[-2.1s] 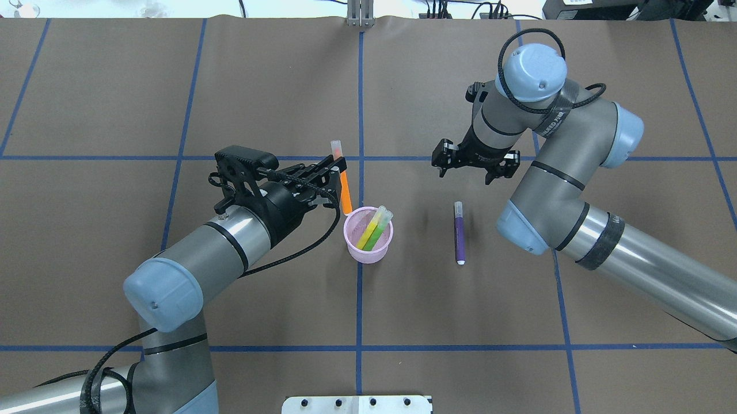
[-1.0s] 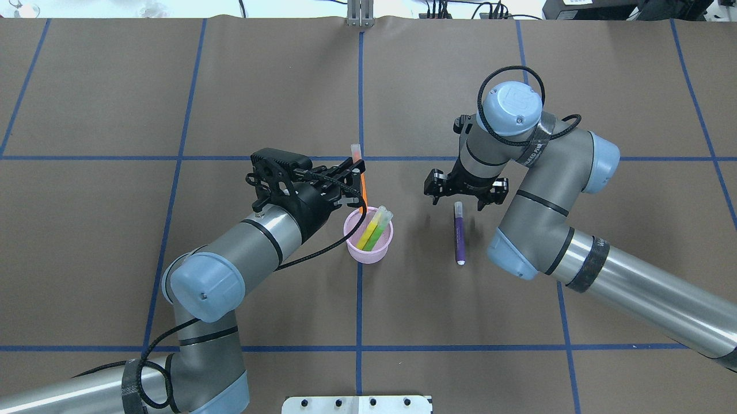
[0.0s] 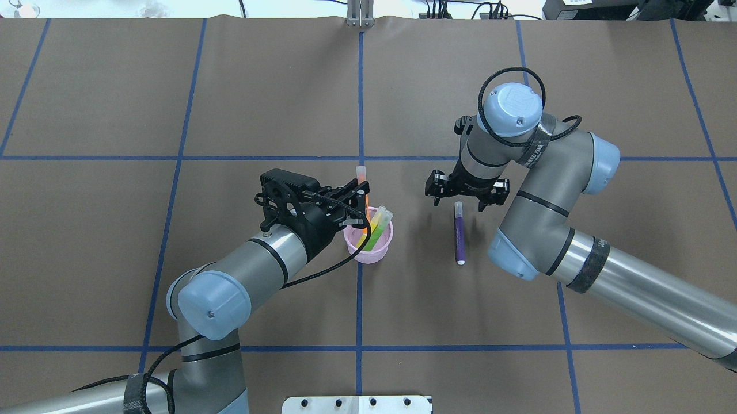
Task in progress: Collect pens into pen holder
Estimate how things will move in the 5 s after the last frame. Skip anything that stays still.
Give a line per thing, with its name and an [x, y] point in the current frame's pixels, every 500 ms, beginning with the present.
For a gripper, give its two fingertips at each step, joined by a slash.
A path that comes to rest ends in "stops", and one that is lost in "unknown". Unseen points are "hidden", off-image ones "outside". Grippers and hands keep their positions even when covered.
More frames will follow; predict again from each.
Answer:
orange highlighter pen: [365, 200] [365, 216] [365, 222] stops
purple highlighter pen: [459, 233] [459, 233] [459, 233] [459, 233] [459, 233] [459, 233] [459, 233] [459, 233] [458, 222] [457, 205] [451, 181]
robot's left gripper: [361, 183]/[368, 185] [357, 184]/[376, 188] [344, 182]/[386, 193] [345, 177]/[387, 188] [328, 170]/[370, 185] [306, 164]/[348, 179] [305, 164]/[346, 179] [304, 164]/[345, 179] [302, 165]/[343, 180] [281, 148]/[321, 162] [182, 101]/[220, 113]
robot's right gripper: [436, 204]/[477, 210] [437, 206]/[478, 211] [438, 211]/[478, 216] [444, 214]/[471, 217] [445, 214]/[470, 217] [444, 213]/[469, 216] [445, 213]/[468, 216] [448, 214]/[466, 216] [454, 212]/[461, 213] [455, 188]/[463, 189] [448, 158]/[456, 159]

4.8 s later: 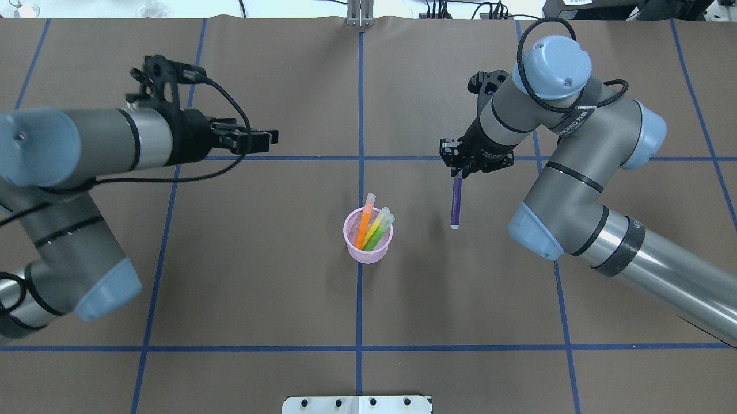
purple highlighter pen: [456, 197] [441, 163] [407, 125] [386, 154] [366, 182] [356, 199] [357, 205] [359, 209] [359, 219] stops
robot's left gripper: [235, 122]/[274, 134] [126, 95]/[164, 111] [53, 99]/[92, 119] [31, 98]/[71, 118] [24, 101]/[65, 120] [21, 105]/[63, 123] [21, 107]/[61, 125] [20, 109]/[61, 126] [20, 109]/[61, 126] [20, 108]/[60, 125] outside/[26, 114]
robot's right gripper: [452, 174]/[460, 175] [440, 134]/[448, 135] [403, 97]/[411, 97] [365, 115]/[374, 113] [346, 166]/[354, 162] [345, 182]/[354, 178] [346, 187]/[354, 184] [349, 193]/[356, 189] [339, 201]/[357, 192] [328, 197]/[372, 176] [395, 140]/[440, 122]

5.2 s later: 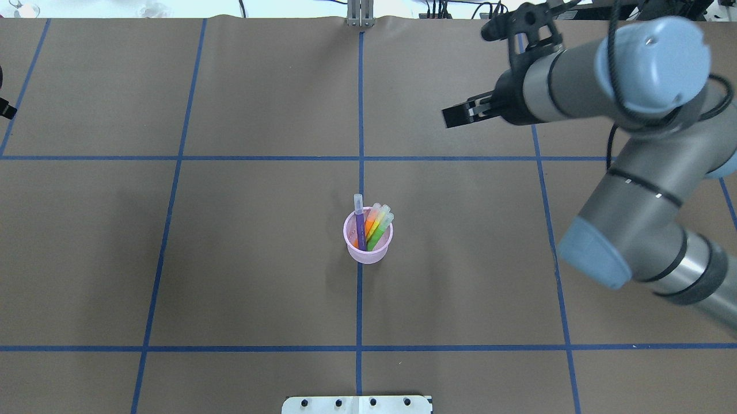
robot's left gripper: outside/[13, 113] outside outside outside outside outside outside outside outside stops
robot's right gripper: [448, 118]/[494, 103] [614, 104]/[663, 90] [712, 95]/outside outside outside outside outside outside outside outside outside

